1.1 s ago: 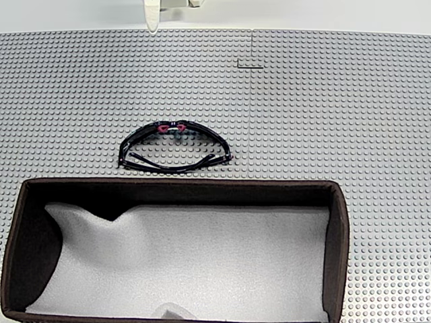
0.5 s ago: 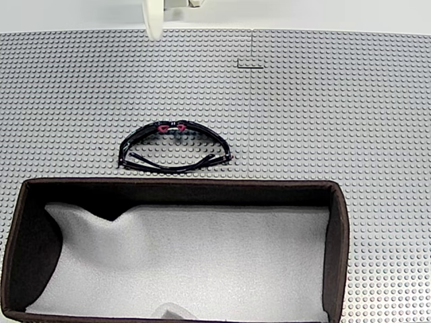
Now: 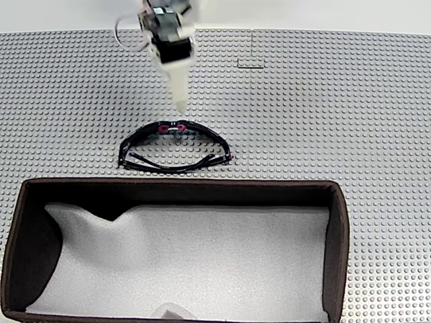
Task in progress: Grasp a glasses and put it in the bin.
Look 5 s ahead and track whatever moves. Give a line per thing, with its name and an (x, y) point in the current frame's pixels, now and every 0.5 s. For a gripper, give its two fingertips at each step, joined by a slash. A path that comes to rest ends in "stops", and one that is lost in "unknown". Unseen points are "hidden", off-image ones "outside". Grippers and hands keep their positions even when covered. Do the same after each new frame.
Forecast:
black sunglasses: (174, 145) (174, 145) (176, 139) (171, 123) (161, 125) (145, 156) (130, 187) (110, 203) (137, 245) (169, 278) (184, 288)
white robot gripper: (182, 113)/(178, 102) (189, 130)/(183, 116) (188, 133)/(187, 126) (172, 106)/(172, 102) (157, 102)/(158, 100) (144, 134)/(145, 131) (131, 166)/(132, 162) (126, 194)/(128, 184) (123, 188)/(125, 173) (124, 134)/(126, 124) (130, 60)/(131, 63)

